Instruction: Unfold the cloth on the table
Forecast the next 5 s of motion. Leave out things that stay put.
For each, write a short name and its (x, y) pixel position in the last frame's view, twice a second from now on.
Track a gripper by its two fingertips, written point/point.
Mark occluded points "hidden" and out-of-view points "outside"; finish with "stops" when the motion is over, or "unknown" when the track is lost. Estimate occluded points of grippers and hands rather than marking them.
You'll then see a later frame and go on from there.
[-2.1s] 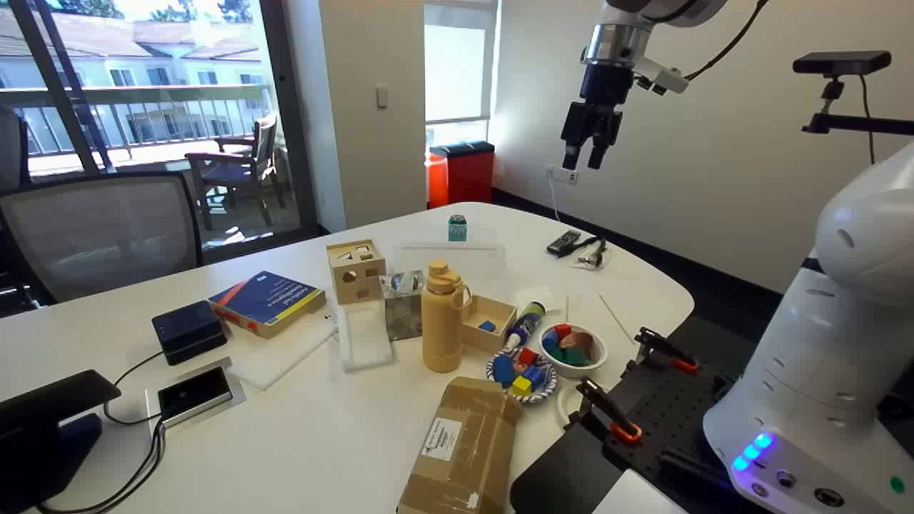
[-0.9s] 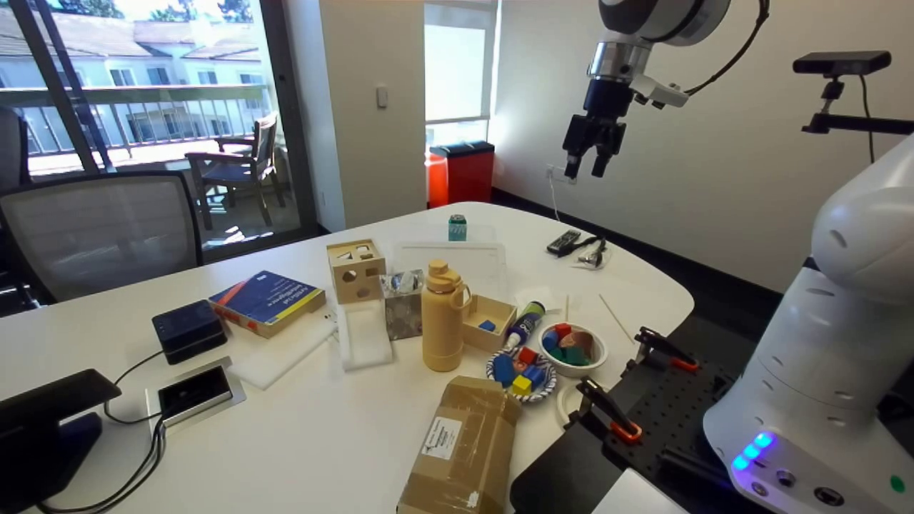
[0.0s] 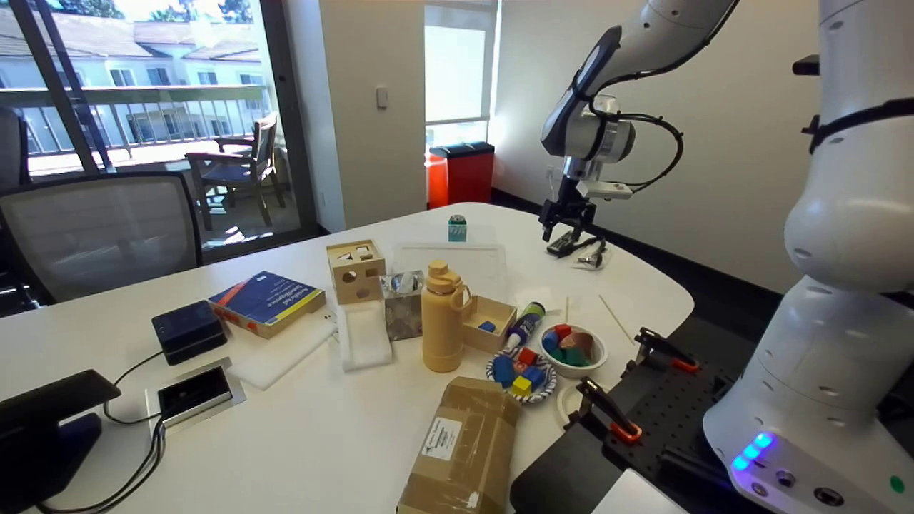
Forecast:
white cloth: (536, 298) (536, 298) (536, 298) (537, 298) (542, 295) (546, 293) (561, 285) (590, 271) (611, 274) (623, 288) (611, 288)
gripper: (574, 239)/(548, 240) (568, 263)/(543, 263) (561, 282)/(537, 281) (559, 295)/(537, 294) (553, 300)/(545, 300) (553, 286)/(552, 286) (569, 275)/(568, 275) (600, 255)/(599, 255) (623, 258)/(622, 258) (636, 277)/(636, 277) (624, 271)/(623, 271)

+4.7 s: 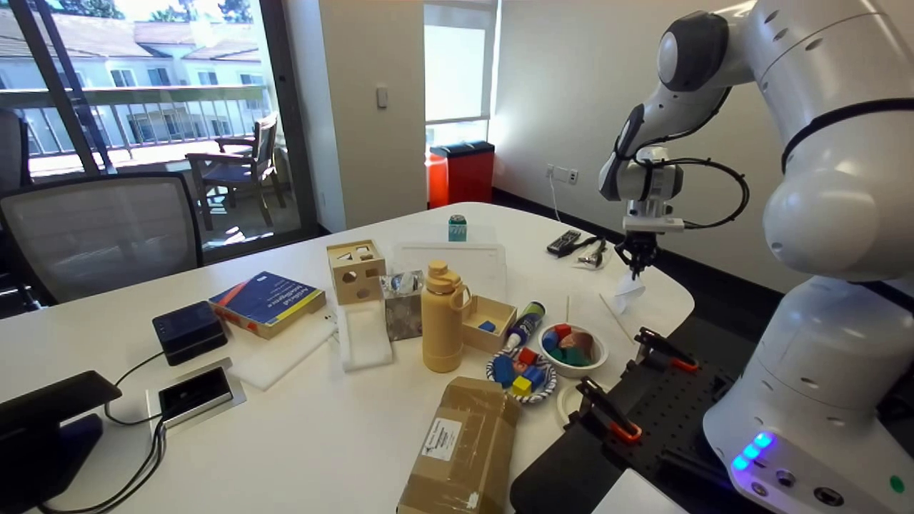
white cloth: (627, 293) (603, 286) (585, 284) (575, 287) stops
gripper: (637, 279)/(637, 279) (613, 267)/(613, 267) (594, 276)/(586, 275) (591, 282)/(567, 280) (594, 280)/(567, 276) (613, 279)/(585, 272) (613, 278)/(586, 270) (609, 280)/(583, 273) (595, 284)/(584, 282) (589, 283)/(589, 283) (586, 276)/(585, 276)

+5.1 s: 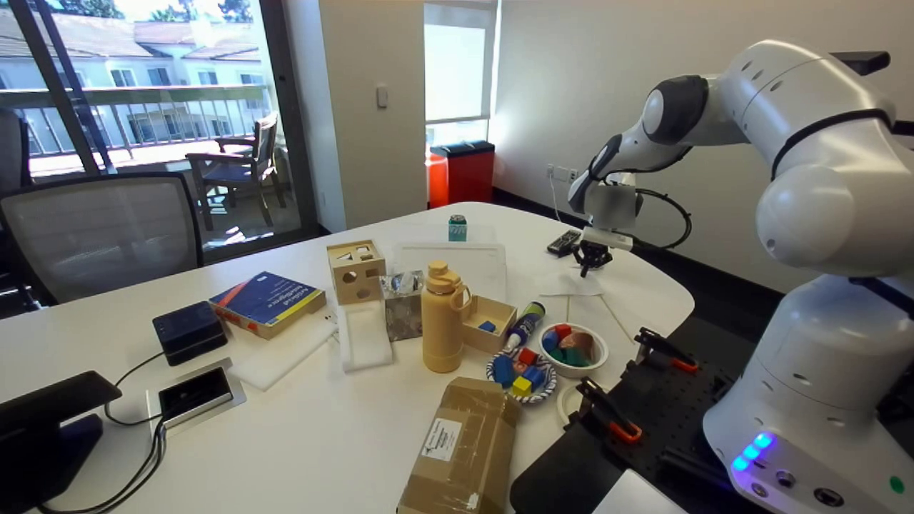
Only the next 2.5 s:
white cloth: (570, 287) (566, 286) (565, 290) (565, 294) (564, 298) (576, 309)
gripper: (585, 276)/(584, 276) (577, 272)/(577, 272) (575, 270)/(575, 270) (586, 286)/(586, 286) (600, 306)/(600, 306) (608, 318)/(603, 315)

